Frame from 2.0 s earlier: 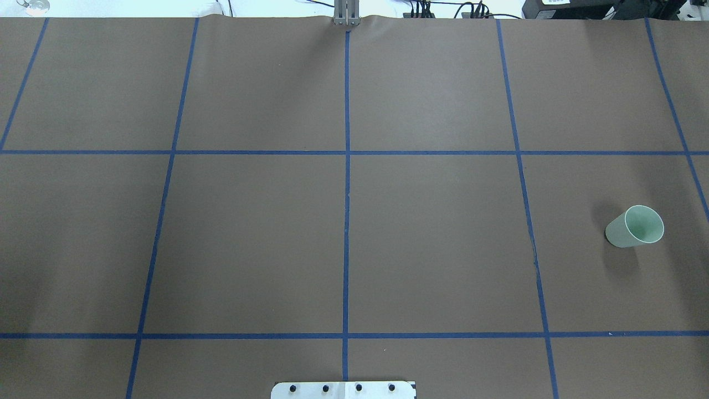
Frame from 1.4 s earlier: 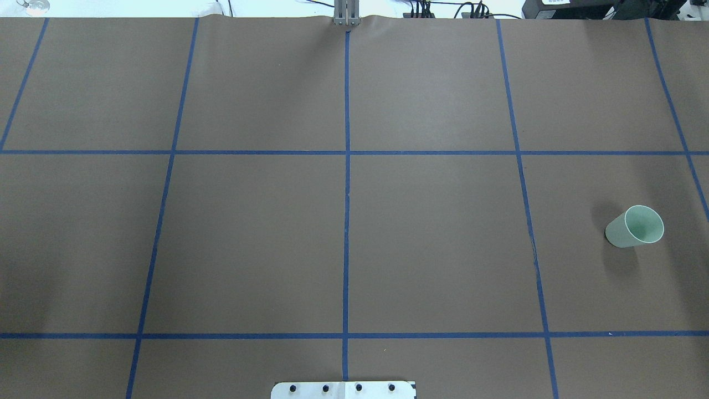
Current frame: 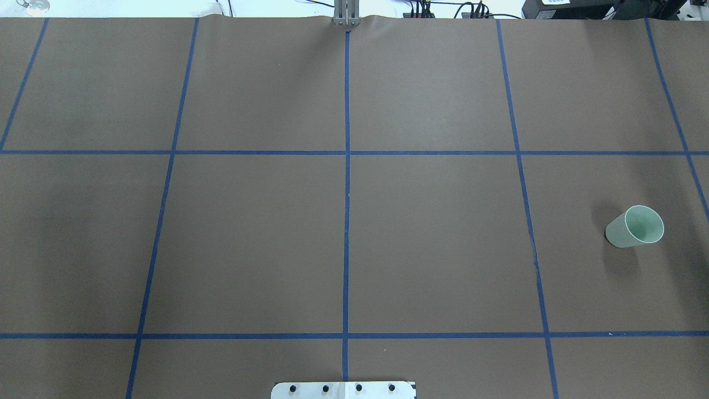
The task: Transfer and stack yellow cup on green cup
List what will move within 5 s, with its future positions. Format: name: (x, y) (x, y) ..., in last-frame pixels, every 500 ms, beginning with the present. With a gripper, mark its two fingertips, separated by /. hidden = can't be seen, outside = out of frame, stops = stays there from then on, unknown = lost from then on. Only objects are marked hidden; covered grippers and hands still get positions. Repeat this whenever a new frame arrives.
yellow cup: hidden hidden hidden hidden hidden (302, 139) (300, 132) (294, 131) (289, 138) (295, 147) (299, 155)
robot's left gripper: outside outside outside outside/(238, 16) (315, 84)/(332, 114) (313, 127)/(321, 161) (310, 117)/(320, 152) (301, 119)/(310, 155) (299, 125)/(308, 160) (303, 132)/(312, 168) (309, 144)/(317, 180)
robot's right gripper: outside outside outside outside (674, 34)/(701, 28) (506, 36)/(543, 44) (365, 94)/(416, 108) (319, 127)/(375, 140) (316, 133)/(372, 144) (305, 136)/(360, 146) (300, 143)/(353, 151)

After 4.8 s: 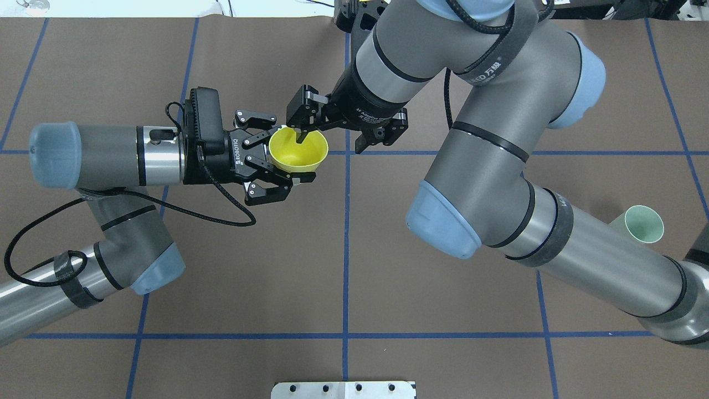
yellow cup: (298, 153) (299, 157) (301, 160) (300, 162) (297, 164) (300, 163) (326, 147) (368, 120) (420, 92) (474, 74) (502, 79)
robot's left gripper: (307, 140)/(315, 175) (310, 145)/(318, 181) (311, 146)/(318, 183) (311, 149)/(317, 186) (308, 152)/(315, 188) (307, 149)/(314, 192) (303, 148)/(312, 197) (298, 143)/(309, 190) (283, 129)/(301, 171) (240, 100)/(267, 133) (160, 81)/(194, 109)
robot's right gripper: (301, 138)/(355, 147) (301, 149)/(352, 156) (298, 162)/(349, 167) (300, 168)/(340, 171) (314, 170)/(324, 171) (319, 166)/(323, 166) (324, 160)/(326, 161) (352, 142)/(354, 142) (444, 92)/(446, 92) (486, 75)/(488, 75) (503, 79)/(505, 79)

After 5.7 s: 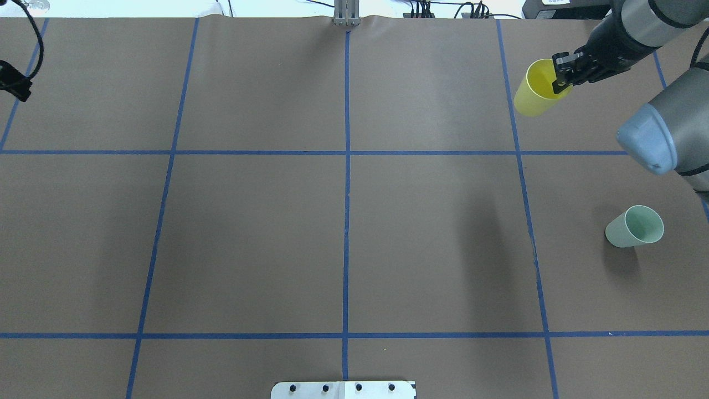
yellow cup: (542, 88) (607, 125) (661, 176) (676, 200) (674, 205) (672, 209) (669, 213) (662, 217) (651, 220) (644, 223) (644, 223)
robot's left gripper: outside/(19, 99) outside outside outside outside outside outside outside outside outside outside
robot's right gripper: (555, 89)/(557, 89) (622, 122)/(624, 121) (676, 178)/(678, 178) (691, 199)/(693, 198) (684, 205)/(685, 204) (678, 210)/(680, 210) (679, 211)/(681, 211) (675, 213)/(677, 212) (668, 213)/(680, 210) (658, 205)/(693, 195) (706, 159)/outside

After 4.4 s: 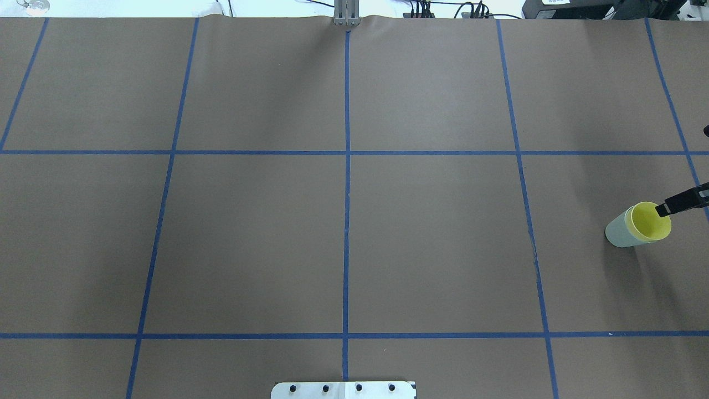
robot's right gripper: (660, 211)/(689, 203) (686, 171)/outside outside outside outside outside outside outside stops

